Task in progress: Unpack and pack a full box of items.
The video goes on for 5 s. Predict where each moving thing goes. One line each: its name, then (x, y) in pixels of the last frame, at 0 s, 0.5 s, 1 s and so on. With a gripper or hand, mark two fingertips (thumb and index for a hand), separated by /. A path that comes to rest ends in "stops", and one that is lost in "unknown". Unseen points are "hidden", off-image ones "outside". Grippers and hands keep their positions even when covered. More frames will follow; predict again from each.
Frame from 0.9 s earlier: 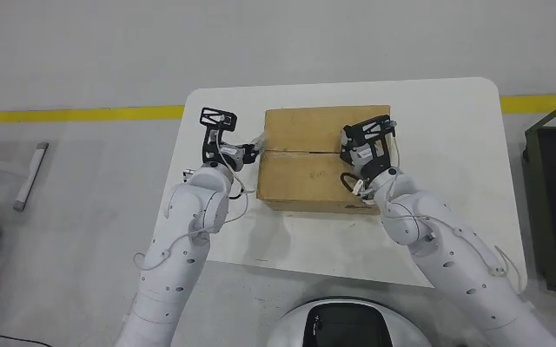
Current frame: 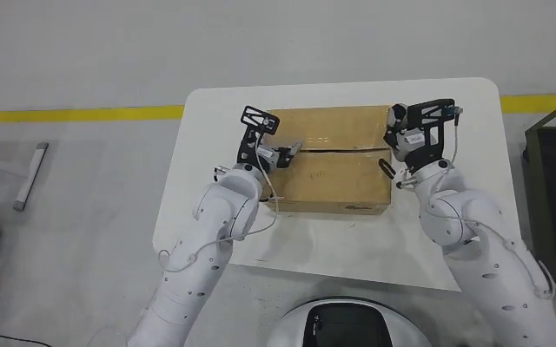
robot's left gripper: (250, 126)/(302, 148) (272, 125)/(325, 150) (302, 122)/(356, 152) (315, 116)/(371, 148) (199, 116)/(259, 129) (120, 142)/(187, 143) (129, 142)/(193, 145) (147, 138)/(209, 144) (161, 133)/(222, 142) (178, 133)/(238, 144) (173, 133)/(234, 143)
robot's right gripper: (387, 109)/(388, 109) (428, 116)/(429, 116) (471, 124)/(471, 124) (490, 129)/(491, 129) (399, 127)/(399, 127) (270, 140)/(271, 139) (268, 144)/(269, 144) (299, 141)/(300, 140) (334, 144)/(335, 144) (371, 145)/(372, 145) (333, 138)/(333, 138)

